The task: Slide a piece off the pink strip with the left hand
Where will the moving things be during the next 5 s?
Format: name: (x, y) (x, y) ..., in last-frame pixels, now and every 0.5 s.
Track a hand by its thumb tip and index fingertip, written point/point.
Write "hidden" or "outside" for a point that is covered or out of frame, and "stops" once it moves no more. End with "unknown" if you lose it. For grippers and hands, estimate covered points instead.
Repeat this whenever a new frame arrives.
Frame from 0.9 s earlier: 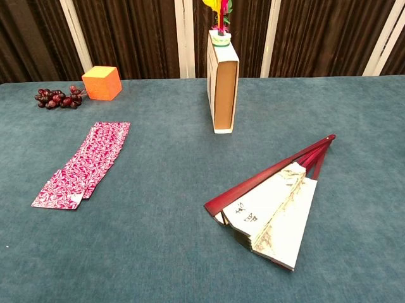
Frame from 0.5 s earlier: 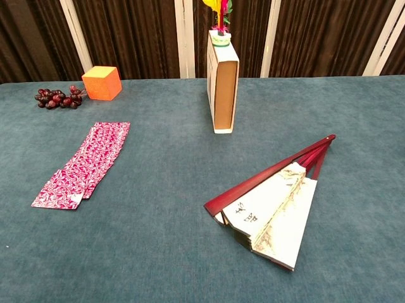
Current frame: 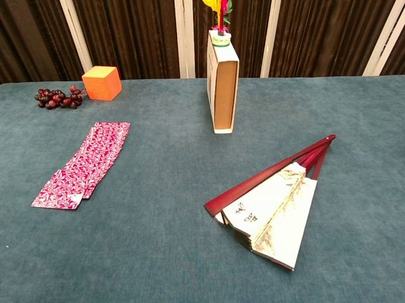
pink patterned card: (60, 195) (60, 195) (60, 195) (60, 195) (60, 195) (59, 196) (45, 208) (20, 223) (11, 228) stops
left robot hand: outside outside outside (2, 194)/(21, 172) (13, 205)/(58, 186) (21, 213)/(64, 194) (4, 227)/(49, 206) (0, 236)/(28, 214) (0, 188)/(40, 167) (25, 191)/(65, 174) (30, 199)/(69, 183)

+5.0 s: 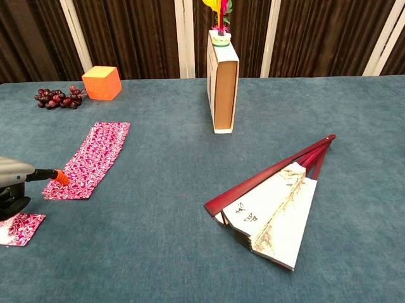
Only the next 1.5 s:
pink patterned card: (72, 187) (33, 191) (6, 190) (1, 186)
left robot hand: (30, 199)/(69, 183) (11, 204)/(30, 187) (0, 207)/(6, 189) outside

